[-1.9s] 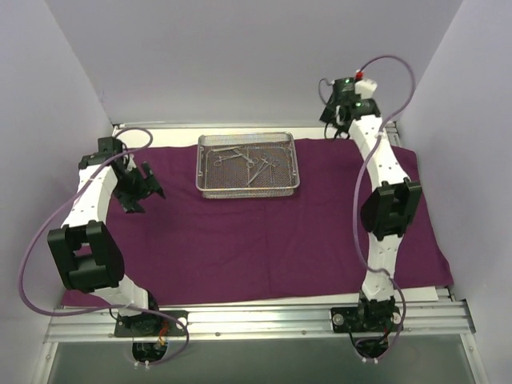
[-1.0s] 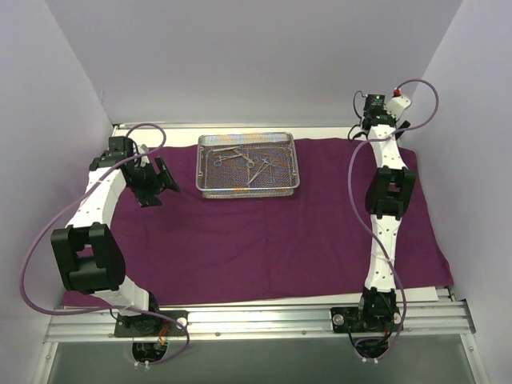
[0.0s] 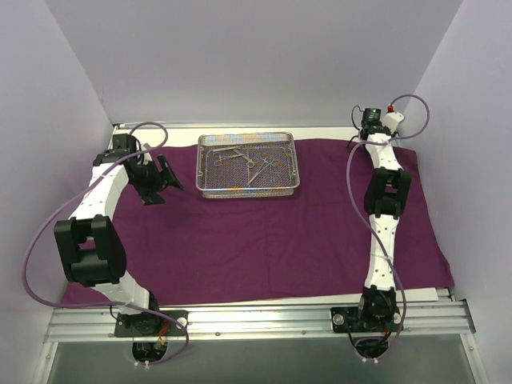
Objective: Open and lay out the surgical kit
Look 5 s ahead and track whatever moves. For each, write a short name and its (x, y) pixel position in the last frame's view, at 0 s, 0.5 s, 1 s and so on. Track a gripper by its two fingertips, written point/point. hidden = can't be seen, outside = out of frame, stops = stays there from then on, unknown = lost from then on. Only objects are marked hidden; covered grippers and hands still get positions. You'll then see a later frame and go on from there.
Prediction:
left gripper: (165, 202)/(183, 190) (163, 198)/(182, 186) (162, 195)/(181, 182) (163, 197)/(183, 184) (165, 197)/(184, 184) (166, 198)/(184, 185) (166, 198)/(185, 184) (167, 198)/(186, 184) (167, 201)/(186, 186) (163, 194)/(183, 179) (177, 185)/(194, 173)
right gripper: (372, 147)/(378, 149) (353, 166)/(358, 168) (341, 174)/(348, 179) (350, 144)/(367, 157) (337, 158)/(354, 164) (349, 162)/(358, 165) (366, 149)/(370, 151) (363, 142)/(373, 147) (357, 138)/(372, 146) (289, 146)/(314, 152) (288, 155)/(311, 159)

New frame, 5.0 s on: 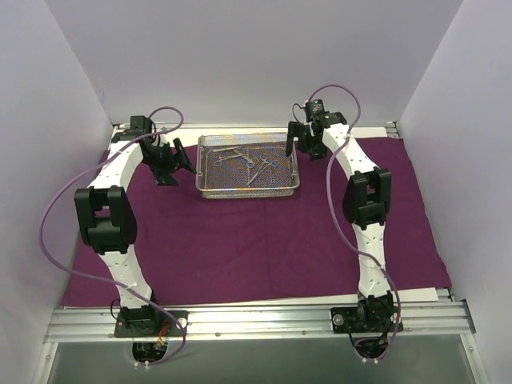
wire mesh tray: (247, 165) (247, 165) (243, 165) (229, 172) (215, 179) (208, 192) (202, 204) stops
long steel scissors: (261, 169) (260, 168) (256, 168) (245, 173) (234, 178) (227, 187) (219, 196) (218, 198) stops
small steel forceps: (226, 159) (226, 159) (223, 158) (212, 163) (201, 168) (200, 179) (199, 190) (198, 193) (198, 193) (192, 195) (184, 199)
small steel scissors: (246, 158) (245, 158) (242, 158) (230, 162) (218, 166) (212, 175) (207, 184) (206, 186) (206, 186) (201, 187) (195, 189)
steel tweezers: (226, 149) (225, 149) (221, 149) (205, 157) (189, 164) (183, 176) (177, 188) stops
left gripper: (178, 185)/(195, 173) (189, 177)/(204, 169) (192, 173)/(197, 171) (176, 179)/(181, 177) (160, 185)/(164, 183) (155, 186)/(168, 181) (150, 188)/(173, 179) (173, 195)/(196, 190) (202, 202)/(223, 204) (203, 202)/(217, 203) (207, 205)/(212, 206)
right gripper: (288, 156)/(311, 159) (282, 164)/(301, 165) (286, 164)/(291, 165) (274, 168)/(279, 169) (261, 172)/(266, 173) (248, 174)/(260, 172) (235, 176)/(254, 172) (251, 175)/(274, 174) (275, 173)/(300, 176) (279, 171)/(305, 175) (280, 170)/(306, 175)

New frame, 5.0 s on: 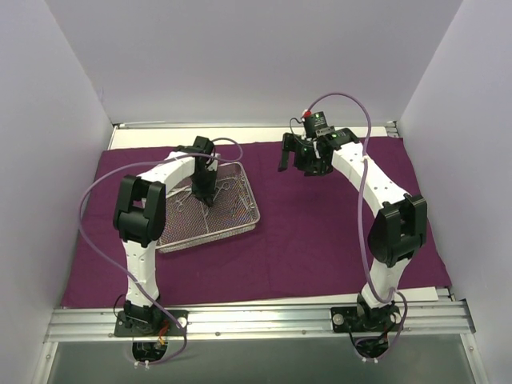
left gripper: (207, 206)/(211, 206) (206, 203)/(214, 204) (205, 201)/(218, 201) (208, 204)/(219, 204) (212, 209)/(217, 209) (210, 199)/(214, 199) (208, 194)/(215, 193) (208, 191)/(217, 190) (211, 191)/(218, 190) (213, 190)/(217, 189) (211, 184)/(214, 183)
right gripper: (280, 170)/(306, 175) (264, 171)/(288, 176) (247, 173)/(271, 177) (247, 173)/(270, 177) (251, 173)/(275, 178) (243, 171)/(267, 176) (236, 168)/(259, 173) (237, 171)/(260, 176) (239, 173)/(261, 178) (238, 175)/(260, 179) (233, 175)/(255, 179)

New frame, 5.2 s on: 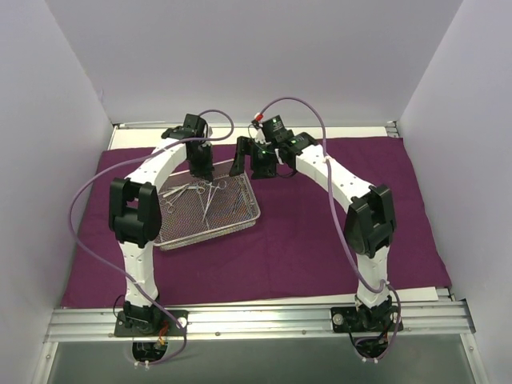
long steel scissors: (211, 197) (213, 200) (214, 201) (212, 203) (212, 204) (211, 205) (215, 203) (218, 200) (220, 195) (231, 206) (232, 213)
left gripper: (210, 182)/(213, 181) (208, 183)/(212, 183) (192, 190)/(200, 188) (173, 191)/(185, 187) (157, 195)/(171, 190) (149, 201)/(163, 193) (149, 202)/(162, 195) (150, 202)/(163, 195) (151, 200)/(163, 193) (154, 200)/(166, 193) (160, 201)/(172, 194)
right gripper: (230, 175)/(252, 179) (215, 189)/(234, 191) (214, 194)/(228, 196) (205, 195)/(221, 199) (201, 204)/(216, 208) (202, 210)/(214, 215) (209, 211)/(217, 213) (214, 208)/(219, 209) (216, 197)/(221, 197) (247, 177)/(252, 177) (252, 185)/(258, 183)

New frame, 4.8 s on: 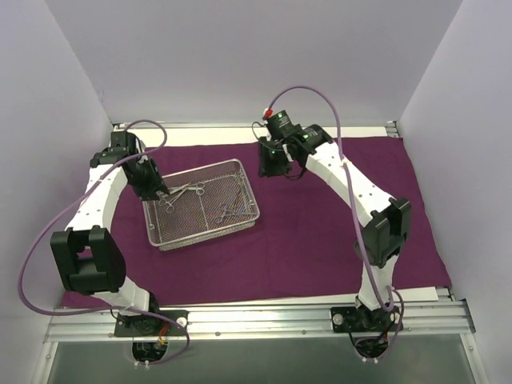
long steel scissors: (232, 213) (232, 213) (232, 213) (232, 213) (232, 213) (232, 212) (242, 203) (310, 190) hidden hidden hidden
left gripper: (158, 200)/(169, 194) (163, 201)/(175, 195) (169, 203)/(181, 197) (170, 204)/(182, 198) (169, 206)/(181, 199) (166, 206)/(178, 200) (167, 206)/(178, 199) (170, 207)/(182, 200) (174, 209)/(185, 202) stops
right gripper: (260, 176)/(265, 176) (244, 195)/(251, 192) (228, 214)/(238, 207) (229, 217)/(240, 210) (232, 221)/(243, 213) (234, 221)/(243, 215) (244, 211)/(250, 209) (309, 194)/(314, 194) (353, 195)/(358, 195) (366, 202)/(371, 202) (367, 205)/(372, 204)

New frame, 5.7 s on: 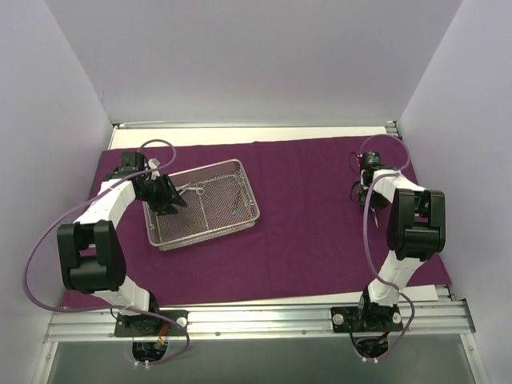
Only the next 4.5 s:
small steel forceps: (174, 199) (174, 199) (174, 199) (173, 199) (173, 198) (176, 199) (181, 201) (197, 198) (211, 195) (214, 193)
left gripper: (178, 213)/(187, 206) (172, 201)/(187, 196) (168, 193)/(187, 194) (168, 197)/(185, 198) (174, 198)/(182, 198) (178, 199)/(181, 199) (181, 198)/(185, 198) (198, 195)/(202, 195) (213, 193)/(217, 192) (216, 189)/(219, 188)
right gripper: (368, 208)/(374, 207) (323, 188)/(338, 188) (285, 181)/(299, 180) (292, 185)/(305, 184) (294, 188)/(307, 187) (288, 186)/(302, 185) (278, 183)/(291, 181) (244, 174)/(256, 177) (216, 168)/(226, 174) (218, 173)/(223, 180)

